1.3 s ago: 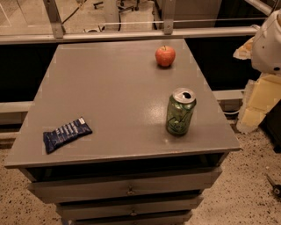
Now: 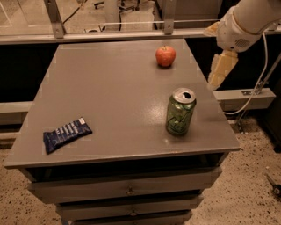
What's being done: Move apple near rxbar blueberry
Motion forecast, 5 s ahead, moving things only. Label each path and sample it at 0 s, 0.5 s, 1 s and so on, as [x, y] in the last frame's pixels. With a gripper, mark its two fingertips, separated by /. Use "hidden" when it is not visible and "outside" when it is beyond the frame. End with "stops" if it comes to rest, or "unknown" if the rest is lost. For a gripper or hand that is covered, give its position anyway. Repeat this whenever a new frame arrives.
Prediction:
red apple: [165, 56] [165, 56] [165, 56] [165, 56] [165, 56] [165, 56] [160, 58] [155, 54] [144, 56] [127, 67] [108, 83]
robot gripper: [211, 88]/[205, 32] [189, 74]/[194, 25] [176, 67]/[188, 25] [167, 65]/[184, 30] [160, 67]/[176, 35] [153, 67]/[167, 41] [152, 65]/[158, 51] [148, 60]/[153, 47] [138, 64]/[143, 49] [122, 75]/[126, 58] [104, 92]/[107, 73]

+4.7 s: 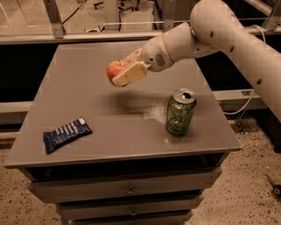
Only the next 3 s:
red apple: [119, 73] [105, 87] [97, 97] [96, 104] [99, 109] [96, 112] [97, 112]
robot gripper: [115, 82]/[119, 64] [102, 96]/[104, 76] [94, 109]/[95, 85] [94, 119]/[93, 89] [95, 130]/[92, 90] [106, 128]/[100, 75] [117, 110]/[111, 59]

